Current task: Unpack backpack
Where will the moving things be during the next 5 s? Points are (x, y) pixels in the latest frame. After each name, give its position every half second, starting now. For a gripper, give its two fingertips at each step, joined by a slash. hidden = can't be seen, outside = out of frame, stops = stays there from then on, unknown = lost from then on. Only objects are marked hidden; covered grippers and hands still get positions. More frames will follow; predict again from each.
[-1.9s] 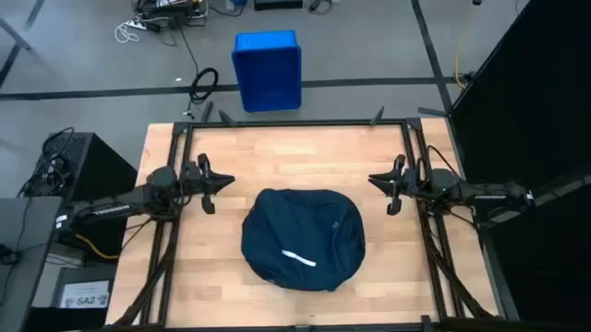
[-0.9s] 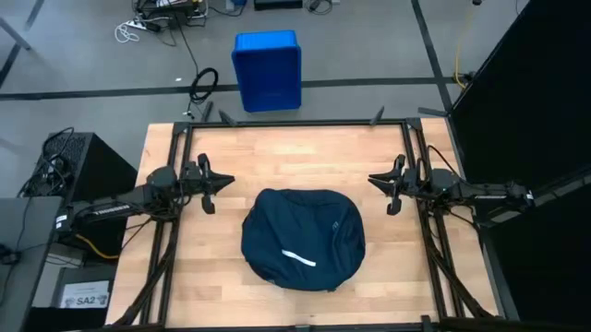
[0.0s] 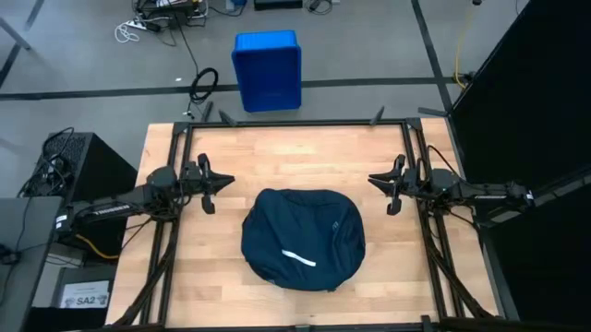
robot's left gripper: (235, 179)/(235, 179) (235, 179)/(235, 179) (235, 179)/(235, 179) (235, 179)/(235, 179) (235, 179)/(235, 179) (235, 179)/(235, 179) (235, 179)/(235, 179) (234, 178)/(234, 178) (225, 169)/(225, 169) (230, 186)/(230, 186) (260, 221)/(259, 222)

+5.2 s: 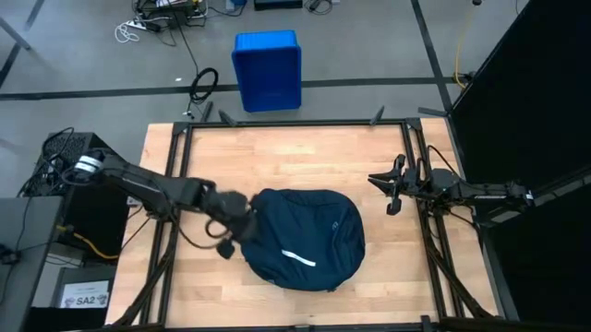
navy blue backpack: (303, 239) (303, 239) (308, 227) (315, 213) (320, 208) (326, 208) stops
robot's left gripper: (268, 238)/(265, 243) (281, 251)/(270, 269) (282, 246)/(275, 260) (283, 214)/(283, 214) (295, 202)/(295, 202) (297, 197)/(297, 197) (301, 195)/(301, 195) (301, 195)/(301, 195) (299, 187)/(299, 189) (298, 184)/(297, 194) (301, 182)/(299, 194)
robot's right gripper: (368, 178)/(368, 176) (368, 178)/(368, 177) (368, 179)/(368, 176) (368, 178)/(368, 177) (368, 179)/(368, 176) (375, 171)/(375, 169) (375, 183)/(374, 181) (332, 219)/(332, 217) (327, 261)/(326, 254) (321, 284)/(318, 267) (333, 255)/(333, 243)

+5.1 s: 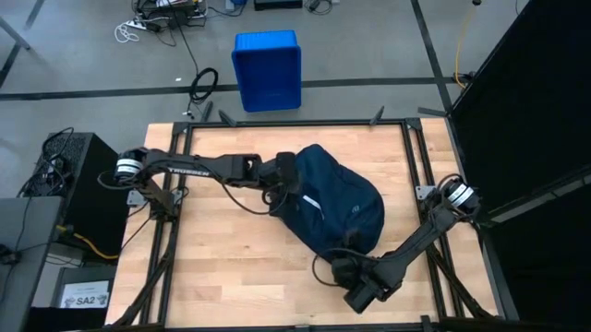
navy blue backpack: (329, 205) (326, 198) stops
robot's left gripper: (301, 182)/(300, 194) (292, 208)/(288, 220) (297, 239)/(293, 251) (297, 231)/(296, 243) (302, 230)/(301, 241) (307, 221)/(307, 231) (310, 221)/(310, 228) (309, 226)/(309, 227) (297, 221)/(297, 221) (289, 212)/(289, 212) (290, 213)/(290, 213)
robot's right gripper: (334, 252)/(334, 240) (329, 231)/(329, 230) (323, 226)/(323, 226) (318, 225)/(318, 225) (313, 226)/(313, 226) (313, 227)/(313, 227) (311, 226)/(311, 226) (317, 232)/(317, 232) (345, 233)/(345, 233) (357, 229)/(358, 227) (338, 236)/(344, 225)

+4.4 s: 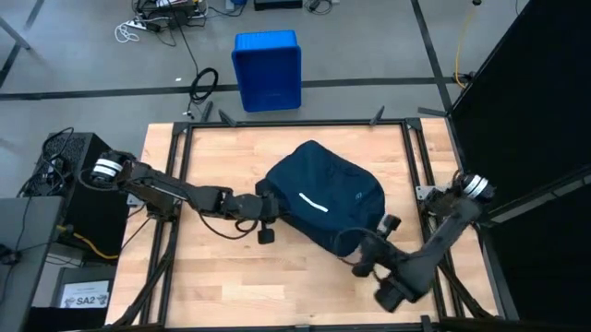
navy blue backpack: (324, 197) (324, 197) (325, 197) (326, 197) (330, 199) (333, 202) stops
robot's left gripper: (289, 212)/(289, 212) (289, 213)/(289, 213) (291, 214)/(291, 214) (291, 221)/(291, 221) (281, 220)/(281, 220) (260, 199)/(260, 199) (262, 200)/(262, 200) (275, 222)/(275, 224) (282, 219)/(282, 228) (282, 206)/(283, 214) (281, 202)/(281, 210)
robot's right gripper: (354, 228)/(355, 228) (350, 233)/(356, 224) (303, 236)/(308, 222) (299, 220)/(301, 211) (328, 232)/(328, 232) (364, 226)/(364, 226) (349, 238)/(351, 232) (327, 242)/(333, 228) (321, 227)/(324, 216) (324, 221)/(325, 219) (321, 205)/(321, 205)

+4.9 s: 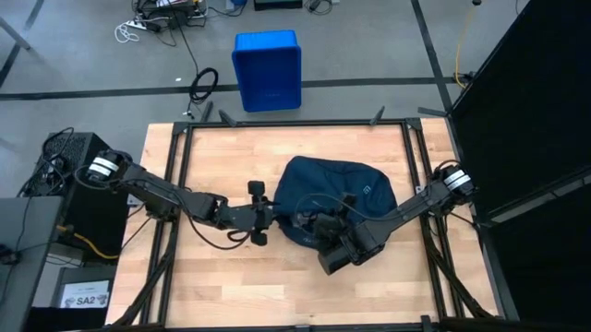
navy blue backpack: (334, 204) (341, 210) (347, 216) stops
robot's left gripper: (281, 204)/(282, 212) (280, 203)/(281, 211) (281, 226)/(279, 234) (283, 231)/(282, 240) (298, 241)/(297, 250) (306, 244)/(305, 253) (306, 242)/(306, 245) stops
robot's right gripper: (322, 208)/(322, 208) (318, 207)/(318, 207) (349, 236)/(349, 236) (364, 230)/(364, 230) (362, 227)/(362, 227) (360, 225)/(360, 225) (352, 225)/(352, 225) (338, 236)/(339, 233) (311, 264)/(313, 249) (308, 256)/(310, 241) (313, 243)/(315, 233)

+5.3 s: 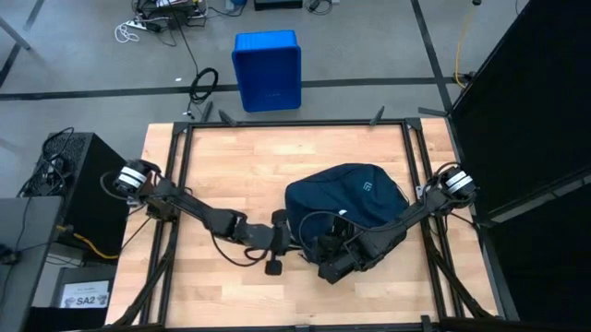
robot's left gripper: (301, 247)/(301, 247) (307, 235)/(308, 243) (307, 236)/(307, 237) (293, 225)/(293, 225) (273, 190)/(273, 190) (284, 186)/(284, 186) (285, 192)/(285, 192) (286, 195)/(286, 195) stops
robot's right gripper: (314, 240)/(315, 239) (313, 239)/(313, 239) (312, 241)/(312, 241) (321, 262)/(321, 262) (327, 273)/(327, 273) (324, 270)/(324, 269) (301, 271)/(302, 258) (287, 245)/(290, 225) (288, 237)/(291, 221) (298, 226)/(298, 225) (302, 267)/(302, 267)

